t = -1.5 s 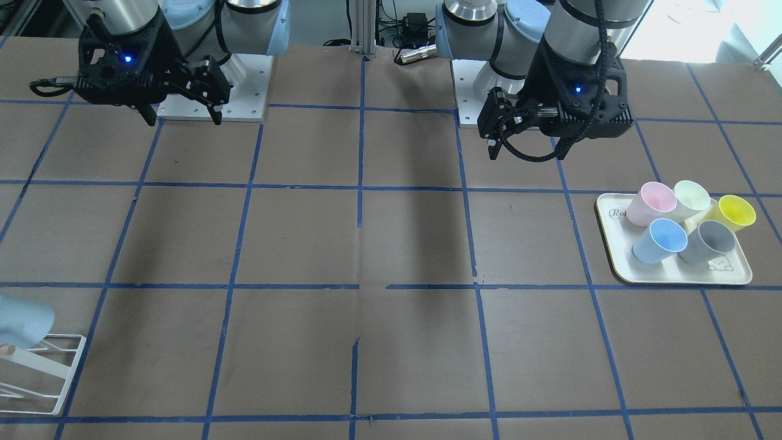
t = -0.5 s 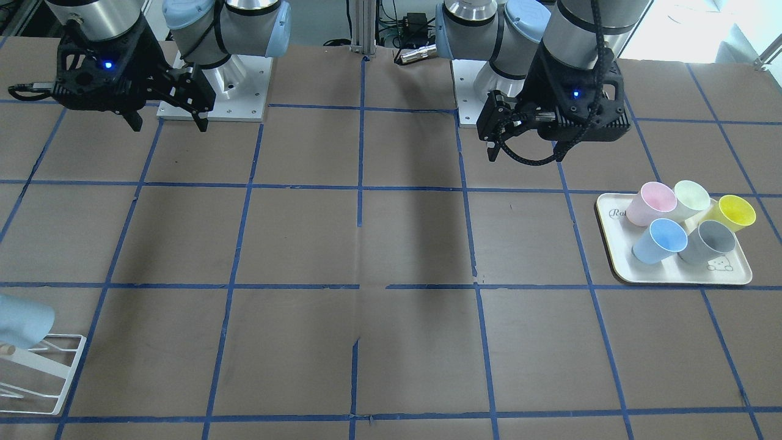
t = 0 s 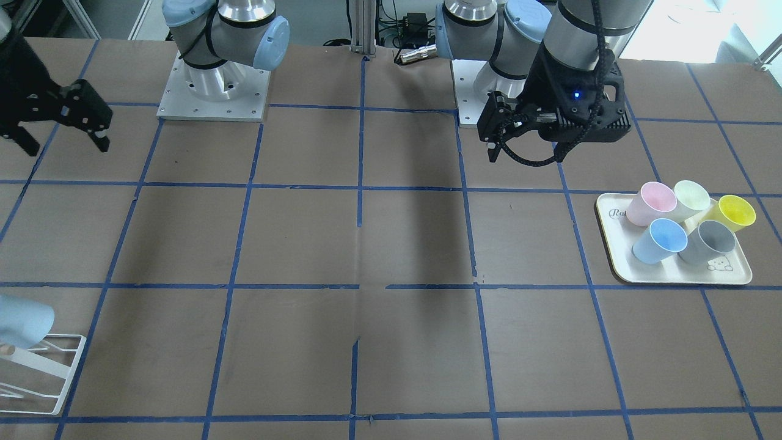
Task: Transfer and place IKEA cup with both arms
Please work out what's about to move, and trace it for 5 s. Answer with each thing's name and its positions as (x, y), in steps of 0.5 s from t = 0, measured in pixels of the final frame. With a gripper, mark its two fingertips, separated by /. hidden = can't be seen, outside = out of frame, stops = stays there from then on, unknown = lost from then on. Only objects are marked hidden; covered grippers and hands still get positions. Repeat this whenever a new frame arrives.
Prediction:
robot's right gripper: (105, 149)/(41, 152) (38, 207)/outside (22, 245)/outside (25, 274)/outside (30, 282)/outside (33, 291)/outside (34, 301)/outside (32, 310)/outside (32, 310)/outside (30, 312)/outside (26, 313)/outside

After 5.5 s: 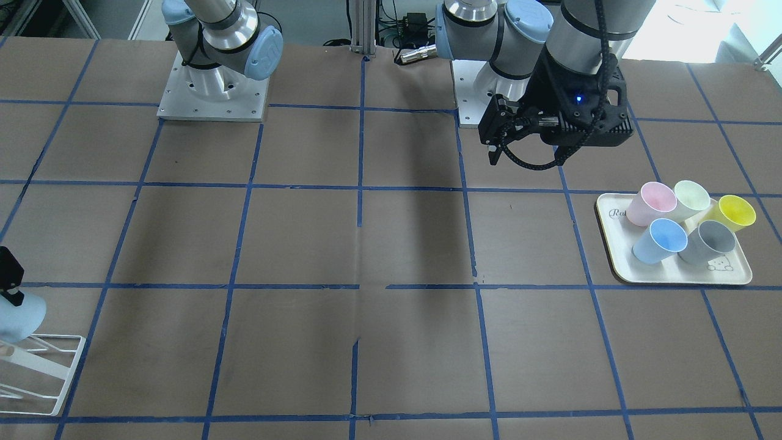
light blue cup: (11, 314) (40, 279) (69, 243) (98, 208) (187, 172) (269, 135) (304, 116) (329, 102) (334, 92) (337, 86) (340, 83)
robot's left gripper: (555, 162)/(495, 161) (554, 161)/(494, 160) (544, 158)/(484, 154) (542, 158)/(485, 150) (508, 153)/(469, 128) (449, 128)/(435, 82) (391, 88)/(375, 21) (381, 80)/(363, 2) (378, 82)/(360, 2) (368, 81)/(350, 1) (360, 72)/outside
robot's right gripper: (18, 301)/outside (13, 270)/outside (16, 225)/outside (104, 192)/(71, 208) (186, 157)/(174, 179) (261, 121)/(261, 144) (303, 103)/(305, 129) (318, 92)/(319, 117) (322, 80)/(323, 107) (325, 73)/(328, 101) (328, 71)/(330, 99)

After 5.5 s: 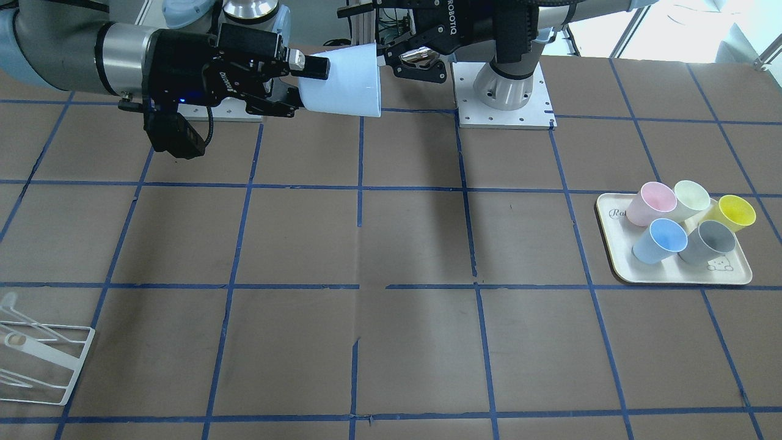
light blue cup: (342, 81) (342, 72) (341, 64) (341, 57) (351, 65) (407, 121) (463, 176) (564, 186) (666, 195) (722, 216) (768, 239)
robot's left gripper: (348, 58)/(337, 13) (342, 48)/(338, 33) (341, 38)/(339, 32) (340, 24)/(339, 20) (343, 28)/(342, 24) (374, 59)/(373, 56) (455, 155)/(453, 153) (550, 191)/(548, 191) (649, 188)/(647, 188) (730, 193)/(728, 193) (771, 226)/(769, 226)
robot's right gripper: (328, 71)/(330, 99) (327, 70)/(330, 97) (327, 64)/(330, 93) (317, 59)/(322, 94) (297, 41)/(305, 75) (245, 70)/(250, 96) (215, 97)/(189, 112) (179, 123)/(133, 124) (172, 150)/(113, 146) (199, 147)/(141, 145) (222, 125)/(165, 126)

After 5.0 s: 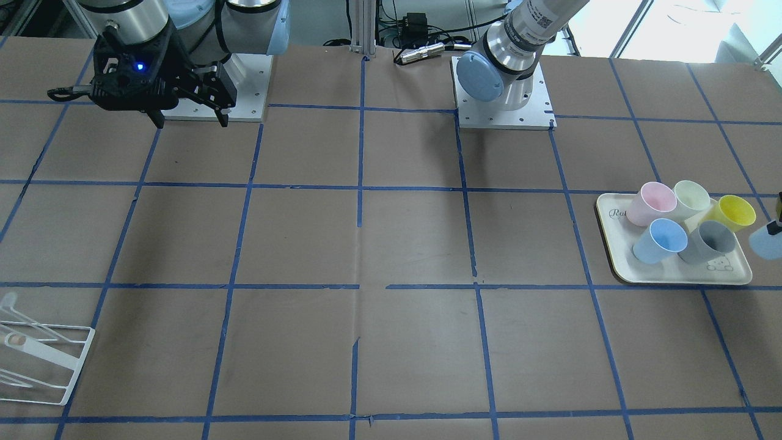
light blue cup: (772, 241) (765, 248) (758, 253) (752, 254) (746, 254) stops
robot's left gripper: (772, 230)/(770, 229) (765, 247)/(763, 247) (754, 246)/(753, 246) (750, 247)/(748, 247) (746, 250)/(744, 250) (761, 250)/(746, 249) (778, 232)/(756, 230) (691, 216)/(655, 216) (577, 190)/(523, 193) (530, 182)/(472, 182) (538, 181)/(479, 180)
robot's right gripper: (223, 122)/(165, 123) (222, 108)/(164, 109) (218, 108)/(160, 109) (218, 106)/(159, 107) (217, 102)/(159, 102) (220, 96)/(162, 96) stops

